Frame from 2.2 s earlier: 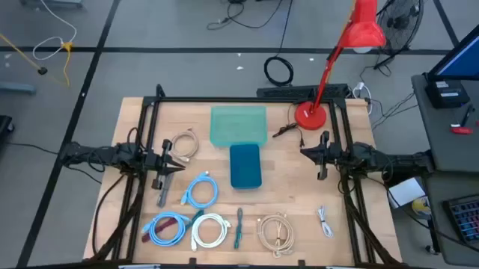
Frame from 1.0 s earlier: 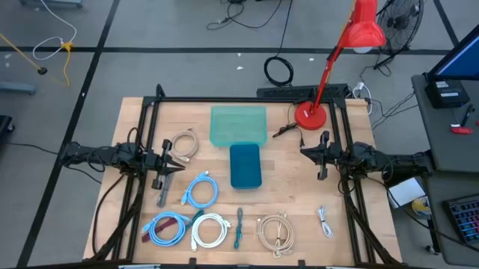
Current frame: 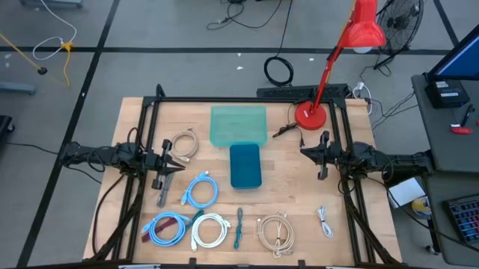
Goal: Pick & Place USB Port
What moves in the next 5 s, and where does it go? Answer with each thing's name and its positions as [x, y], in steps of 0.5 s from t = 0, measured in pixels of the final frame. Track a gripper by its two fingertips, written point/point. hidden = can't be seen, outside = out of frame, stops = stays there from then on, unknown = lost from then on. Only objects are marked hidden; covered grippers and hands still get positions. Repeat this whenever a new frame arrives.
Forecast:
robot's left gripper: [186, 169]/[185, 170] [186, 169]/[185, 170] [175, 138]/[175, 140] [161, 128]/[160, 129] [167, 118]/[166, 118] [175, 132]/[175, 133] [176, 130]/[178, 130] [175, 131]/[181, 136] [176, 139]/[184, 146] [186, 170]/[190, 178] [186, 177]/[191, 185]
robot's right gripper: [300, 152]/[300, 152] [303, 147]/[303, 147] [309, 131]/[309, 131] [312, 127]/[312, 127] [312, 127]/[312, 127] [312, 127]/[312, 127] [309, 130]/[309, 130] [303, 136]/[303, 136] [290, 136]/[288, 134] [254, 169]/[254, 165] [236, 197]/[237, 190]

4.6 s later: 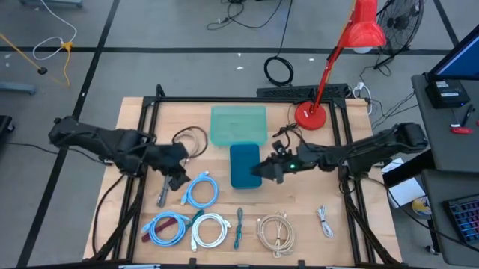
white coiled cable: [210, 231] [210, 231] [210, 231] [210, 231] [210, 231] [209, 231] [207, 223] [210, 188] [229, 128] [236, 126] [229, 124]
thick blue coiled cable: [166, 229] [166, 229] [166, 229] [166, 229] [166, 229] [166, 229] [164, 227] [153, 223] stops
teal bundled cable: [189, 224] [189, 224] [189, 224] [189, 224] [189, 224] [188, 224] [185, 223] [176, 219] stops
robot's left gripper: [187, 172]/[191, 180] [186, 181]/[190, 190] [185, 214]/[183, 226] [200, 221]/[195, 233] [215, 211]/[212, 222] [214, 213]/[211, 224] [207, 208]/[207, 210] [208, 166]/[208, 168] [222, 121]/[224, 121] [229, 119]/[230, 120] [220, 116]/[222, 117]
robot's right gripper: [251, 172]/[250, 169] [233, 202]/[234, 195] [232, 207]/[237, 200] [239, 206]/[245, 200] [241, 203]/[247, 196] [255, 212]/[262, 206] [254, 212]/[261, 207] [250, 210]/[257, 206] [243, 199]/[249, 192] [259, 175]/[264, 167] [262, 173]/[267, 164]

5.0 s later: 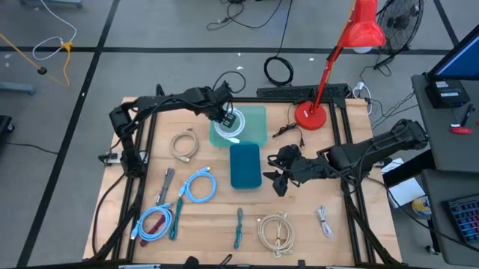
small white bundled cable: [325, 222] [325, 222] [325, 222] [325, 222] [325, 222] [325, 222] hidden hidden hidden [263, 175] [245, 167]
robot's left gripper: [220, 116]/[222, 117] [219, 117]/[221, 118] [218, 115]/[224, 118] [214, 122]/[217, 126] [205, 162]/[207, 166] [198, 173]/[200, 178] [192, 186]/[194, 192] [191, 189]/[192, 195] [191, 189]/[192, 195] [190, 190]/[191, 196] [187, 190]/[188, 196]
robot's right gripper: [262, 173]/[267, 164] [262, 173]/[267, 164] [262, 173]/[267, 165] [263, 173]/[268, 164] [282, 179]/[289, 172] [305, 213]/[315, 209] [319, 229]/[330, 226] [319, 227]/[327, 225] [305, 217]/[305, 217] [252, 174]/[252, 174] [246, 173]/[246, 173]

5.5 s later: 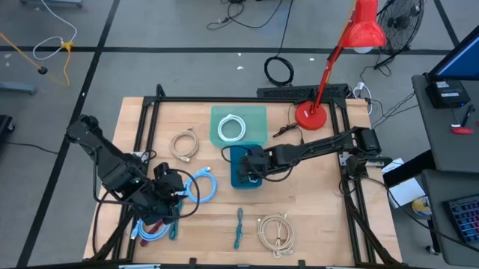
robot's right gripper: [250, 173]/[251, 172] [239, 168]/[244, 167] [243, 173]/[247, 171] [256, 183]/[256, 183] [266, 184]/[266, 184] [264, 185]/[264, 185] [261, 187]/[261, 187] [259, 181]/[259, 181] [257, 178]/[257, 178] [254, 175]/[254, 175] [251, 174]/[251, 174]

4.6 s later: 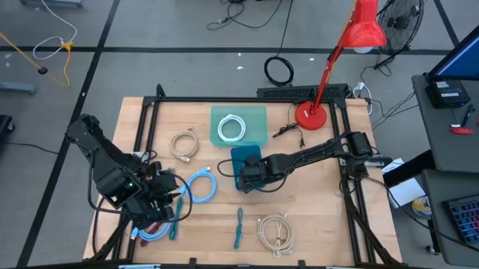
robot's left gripper: [179, 188]/[181, 194] [180, 187]/[181, 193] [179, 186]/[181, 192] [176, 185]/[178, 191] [175, 183]/[177, 189] [175, 182]/[177, 188] [174, 181]/[176, 187] [170, 180]/[172, 186] stops
robot's right gripper: [253, 175]/[253, 175] [251, 173]/[251, 173] [250, 174]/[250, 174] [252, 176]/[252, 176] [254, 176]/[254, 176] [254, 177]/[254, 177] [246, 167]/[246, 167] [241, 163]/[241, 163] [245, 166]/[245, 166] [243, 167]/[243, 167] [240, 163]/[240, 163]

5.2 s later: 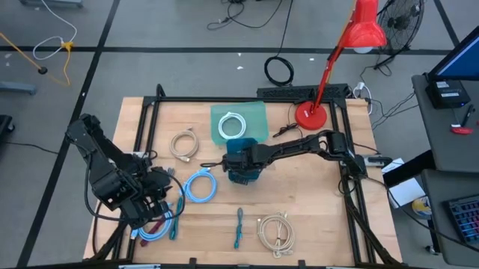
small beige coiled cable: [184, 145] [184, 145] [184, 145] [184, 145] [184, 145] [184, 145] [184, 145] [184, 146] [185, 143] [206, 118] [229, 110]
robot's left gripper: [169, 180]/[171, 186] [172, 171]/[175, 177] [182, 147]/[186, 151] [184, 137]/[189, 139] [179, 129]/[184, 131] [173, 133]/[177, 136] [171, 129]/[182, 136] [168, 137]/[177, 142] [172, 146]/[173, 147] [197, 110]/[198, 110] [225, 114]/[227, 114]
robot's right gripper: [242, 159]/[242, 159] [239, 140]/[239, 140] [272, 144]/[272, 144] [282, 147]/[283, 147] [288, 152]/[290, 149] [289, 151]/[293, 146] [283, 156]/[288, 151] [281, 158]/[286, 153] [281, 159]/[285, 154] [281, 159]/[285, 154] [299, 146]/[301, 145]

